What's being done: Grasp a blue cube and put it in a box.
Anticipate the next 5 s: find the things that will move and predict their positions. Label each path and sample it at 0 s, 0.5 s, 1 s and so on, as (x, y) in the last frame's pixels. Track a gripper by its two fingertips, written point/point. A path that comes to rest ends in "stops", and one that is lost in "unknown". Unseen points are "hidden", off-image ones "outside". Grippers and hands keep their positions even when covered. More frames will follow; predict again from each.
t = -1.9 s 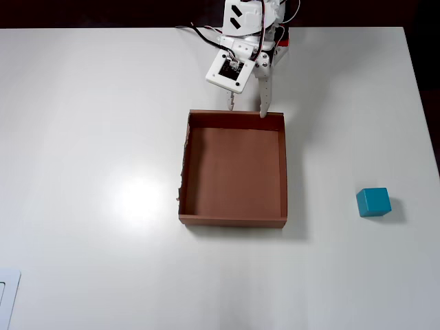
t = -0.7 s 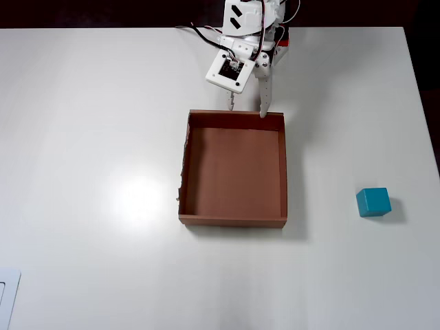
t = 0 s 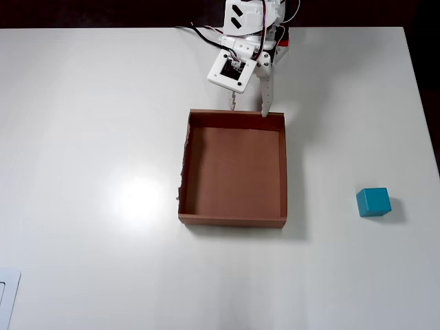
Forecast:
white robot gripper: (232, 109)/(264, 116) (253, 105)/(287, 107) (295, 112)/(338, 111) (330, 146)/(383, 145) (341, 167)/(388, 169) (352, 189)/(393, 194) (354, 195)/(392, 200) (355, 197)/(389, 202) stops

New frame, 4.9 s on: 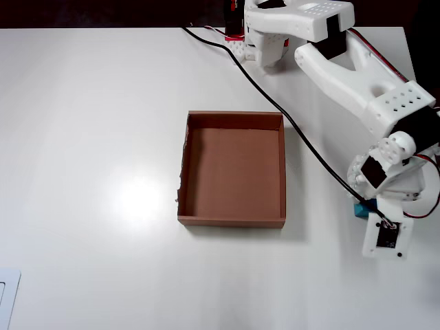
blue cube: (370, 203) hidden hidden (227, 161) (227, 161) (229, 160) (231, 159) stops
white robot gripper: (355, 199)/(385, 204) (356, 184)/(393, 188) (298, 171)/(329, 181) (240, 157)/(266, 173) (217, 152)/(241, 170) (218, 152)/(242, 169) (220, 151)/(248, 171) (221, 147)/(252, 168) (220, 135)/(252, 157) (218, 118)/(250, 140) (219, 106)/(256, 122)

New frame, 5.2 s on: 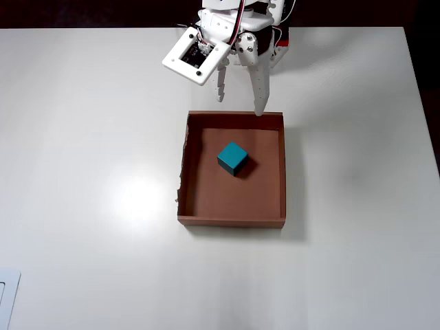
white robot gripper: (220, 102)/(258, 115) (221, 96)/(259, 107) (229, 97)/(266, 105) (231, 103)/(266, 110) (234, 114)/(265, 120) (237, 117)/(266, 123) (239, 115)/(269, 121) (239, 114)/(273, 120) stops

